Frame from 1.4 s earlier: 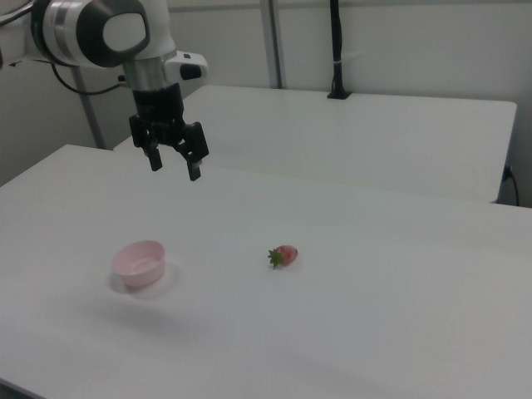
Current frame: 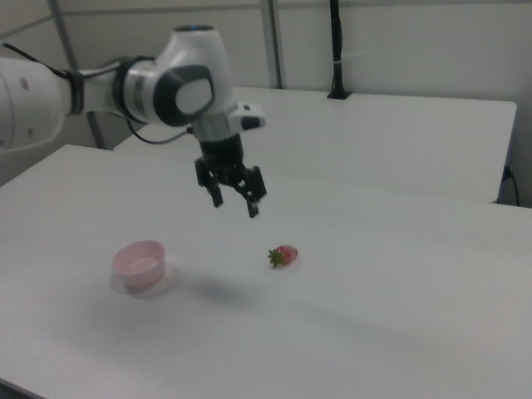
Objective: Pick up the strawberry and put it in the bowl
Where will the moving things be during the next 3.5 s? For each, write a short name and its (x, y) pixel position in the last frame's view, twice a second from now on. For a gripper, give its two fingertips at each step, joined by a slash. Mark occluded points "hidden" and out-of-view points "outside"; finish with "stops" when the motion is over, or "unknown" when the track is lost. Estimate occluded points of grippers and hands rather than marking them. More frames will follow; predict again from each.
red strawberry: (283, 256) (283, 256) (283, 256) (283, 256) (284, 243) (244, 247) (190, 257) (141, 265)
gripper: (253, 214)/(221, 205) (284, 245)/(252, 237) (298, 253)/(271, 244) (294, 256)/(280, 251) (295, 251)/(283, 247) (235, 200)/(222, 197) (142, 235)/(128, 232) (150, 235)/(123, 230)

